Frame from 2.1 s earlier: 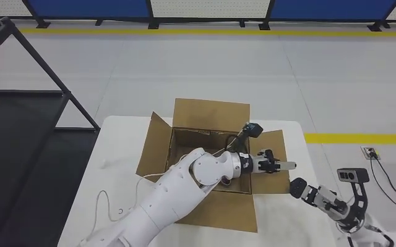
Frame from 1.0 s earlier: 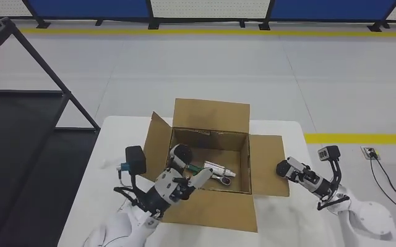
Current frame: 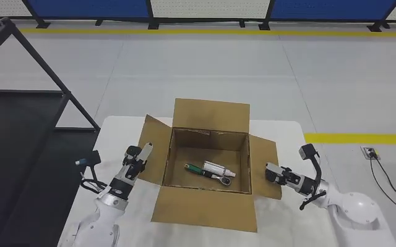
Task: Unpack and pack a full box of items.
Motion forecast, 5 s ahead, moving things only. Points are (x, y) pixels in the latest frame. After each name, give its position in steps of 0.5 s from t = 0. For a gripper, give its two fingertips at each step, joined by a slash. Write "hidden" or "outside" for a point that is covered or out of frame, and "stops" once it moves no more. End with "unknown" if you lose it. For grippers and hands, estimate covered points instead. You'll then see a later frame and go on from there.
small white bottle: (218, 169) (218, 169) (218, 169) (218, 169) (218, 169) (218, 169) (218, 169) (219, 169) (219, 169) (218, 166) (209, 154)
robot's left gripper: (137, 148)/(150, 145) (132, 153)/(144, 147) (130, 154)/(141, 146) (113, 149)/(108, 150) (113, 150)/(106, 152) (81, 154)/(51, 158) (81, 156)/(48, 161) (76, 154)/(40, 159) (75, 155)/(39, 161) (73, 154)/(36, 160) (84, 150)/(51, 155)
robot's right gripper: (267, 165)/(267, 171) (261, 169)/(267, 175) (257, 165)/(265, 167) (216, 166)/(238, 159) (211, 170)/(235, 158) (204, 174)/(224, 145) (201, 173)/(222, 147) (206, 179)/(223, 152) (210, 177)/(221, 160) (215, 172)/(220, 165) (206, 157)/(210, 151)

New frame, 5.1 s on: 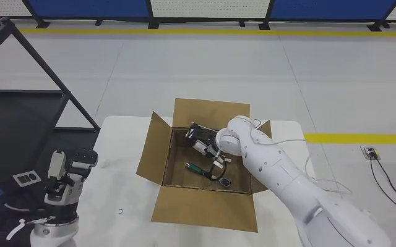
small white bottle: (207, 152) (240, 149) (273, 146) (279, 154) (284, 162) (283, 170) (280, 178) (277, 182) (275, 183) (271, 183) (266, 183)
robot's left gripper: (88, 149)/(56, 154) (95, 148)/(65, 151) (114, 146)/(93, 146) (126, 144)/(110, 143) (121, 145)/(105, 144) (122, 147)/(107, 147) (123, 148)/(108, 149) (122, 149)/(106, 150) (122, 148)/(106, 150) (120, 148)/(104, 149) (107, 146)/(83, 149)
robot's right gripper: (204, 154)/(208, 148) (210, 155)/(216, 146) (266, 148)/(276, 143) (298, 166)/(305, 164) (280, 160)/(285, 162) (277, 171)/(283, 173) (275, 179)/(281, 182) (274, 180)/(282, 183) (272, 178)/(286, 184) (273, 174)/(288, 181) (273, 147)/(298, 147)

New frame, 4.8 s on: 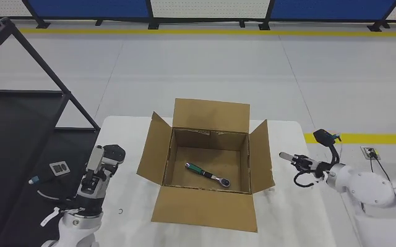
green-handled ratchet wrench: (207, 175) (207, 175) (207, 175) (207, 175) (207, 175) (207, 175) (207, 175) (207, 175) (210, 170) (209, 164) (209, 157)
robot's left gripper: (116, 146)/(97, 148) (73, 147)/(33, 154) (37, 161)/outside (36, 162)/outside (43, 160)/outside (41, 160)/outside (40, 160)/outside (37, 162)/outside (38, 161)/outside (61, 157)/(10, 161) (65, 158)/(17, 162)
robot's right gripper: (279, 154)/(300, 162) (238, 164)/(264, 138) (191, 163)/(217, 138) (193, 171)/(218, 151) (195, 178)/(220, 156) (201, 181)/(216, 165) (204, 180)/(212, 171) (204, 181)/(212, 173) (208, 173)/(209, 172) (207, 164)/(209, 163) (205, 157)/(207, 155)

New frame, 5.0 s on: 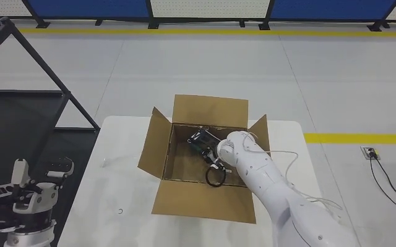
green-handled ratchet wrench: (209, 157) (209, 157) (208, 158) (208, 158) (208, 158) (209, 158) (210, 158) (211, 158) (209, 154) (206, 150) (219, 145)
robot's left gripper: (65, 158)/(17, 162) (66, 158)/(18, 162) (74, 160)/(34, 162) (77, 159)/(41, 161) (74, 159)/(36, 161) (74, 159)/(36, 161) (69, 160)/(27, 163) (65, 161)/(22, 165) (79, 161)/(41, 164) (80, 162)/(43, 165) (83, 162)/(48, 165)
robot's right gripper: (205, 157)/(207, 155) (205, 156)/(207, 155) (200, 161)/(212, 150) (195, 165)/(216, 143) (202, 160)/(210, 150) (206, 164)/(213, 155) (210, 166)/(215, 160) (211, 162)/(212, 161) (208, 158)/(209, 157) (208, 157)/(209, 156) (220, 151)/(222, 150)

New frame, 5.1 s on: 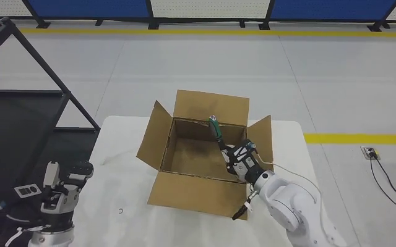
green-handled ratchet wrench: (222, 144) (218, 148) (271, 144) (322, 175) (287, 180) (284, 185) stops
robot's left gripper: (85, 162)/(50, 164) (115, 162)/(96, 159) (125, 166)/(112, 162) (136, 160)/(124, 158) (113, 152)/(90, 152) (113, 152)/(90, 152) (113, 152)/(90, 152) (102, 152)/(74, 153) (76, 156)/(42, 156) stops
robot's right gripper: (221, 152)/(223, 150) (218, 155)/(220, 153) (266, 151)/(268, 149) (316, 184)/(319, 183) (286, 188)/(288, 187) (284, 194)/(286, 194) (280, 195)/(294, 190) (278, 164)/(302, 158) (269, 162)/(295, 159) (252, 141)/(261, 143) (243, 144)/(243, 144)

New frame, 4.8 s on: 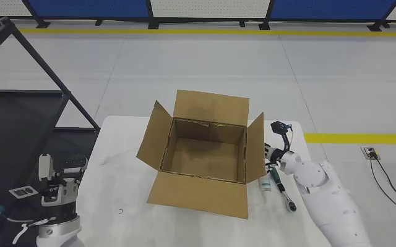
brown cardboard box: (204, 153) (194, 154) stops
green-handled ratchet wrench: (282, 187) (282, 187) (282, 187) (282, 187) (282, 187) (282, 187) (283, 187) (283, 187) (282, 180) (278, 153) (255, 146)
robot's right gripper: (247, 142)/(247, 142) (236, 146)/(236, 146) (253, 150)/(266, 145) (262, 185)/(291, 171) (262, 184)/(293, 173) (274, 191)/(300, 179) (279, 189)/(292, 184) (278, 194)/(290, 188) (283, 187)/(284, 187) (277, 150)/(278, 150) (252, 148)/(253, 147)

